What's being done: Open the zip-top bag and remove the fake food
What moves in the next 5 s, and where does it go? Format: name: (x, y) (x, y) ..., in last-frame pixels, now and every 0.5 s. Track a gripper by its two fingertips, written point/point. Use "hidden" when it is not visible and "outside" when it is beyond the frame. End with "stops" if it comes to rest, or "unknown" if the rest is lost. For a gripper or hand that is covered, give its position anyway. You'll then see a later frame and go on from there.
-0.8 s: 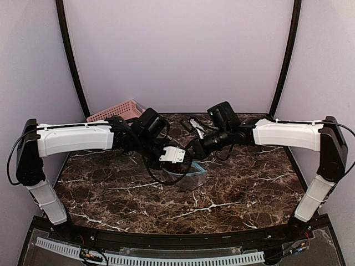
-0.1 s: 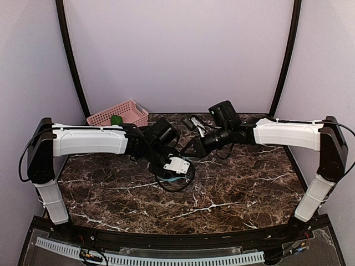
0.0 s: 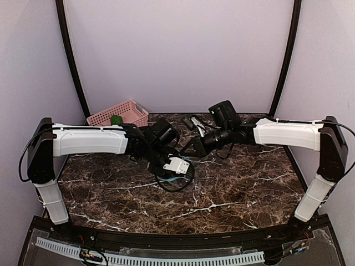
clear zip-top bag: (179, 173) (178, 173) (177, 172) (177, 172) (174, 172) (172, 172) (171, 172) (169, 172) (171, 169) (171, 166) (168, 165)
bunch of red grapes: hidden hidden hidden (176, 173) (175, 172) (172, 169) (169, 167) (168, 162) (170, 156) (171, 135) (145, 98)
robot's left gripper: (175, 161)/(170, 175) (176, 165)/(171, 177) (171, 163)/(168, 175) (171, 154)/(173, 168) (165, 154)/(170, 170) (167, 157)/(171, 168) (169, 161)/(170, 164) (169, 160)/(169, 162) (167, 146)/(168, 148) (168, 122)/(168, 123) (137, 71)/(138, 72)
robot's right gripper: (181, 154)/(181, 154) (179, 154)/(182, 152) (189, 146)/(195, 144) (185, 161)/(191, 161) (177, 164)/(182, 165) (178, 166)/(178, 166) (179, 166)/(179, 166) (183, 166)/(183, 166) stops

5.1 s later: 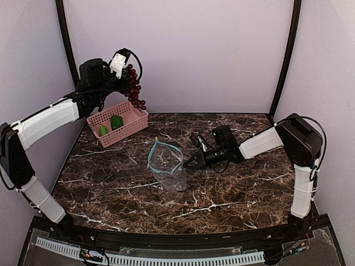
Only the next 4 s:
clear zip-top bag: (168, 165) (166, 165) (166, 165) (165, 164) (171, 160) (185, 156) stops
bunch of red grapes: (134, 88) (130, 99) (131, 108) (126, 112) stops
robot's left gripper: (129, 71)/(130, 72) (126, 84)/(127, 84) (127, 99)/(128, 100) (123, 99)/(131, 102) (116, 90)/(132, 93) (121, 94)/(139, 96) (112, 103)/(131, 101) (102, 123)/(121, 121) (100, 148)/(119, 144)
robot's right gripper: (185, 166)/(185, 166) (185, 164)/(185, 164) (185, 163)/(185, 163) (185, 162)/(185, 162) (187, 156)/(187, 156) (197, 154)/(201, 153) (208, 149)/(219, 148) (226, 147)/(239, 147) (228, 156)/(240, 158)

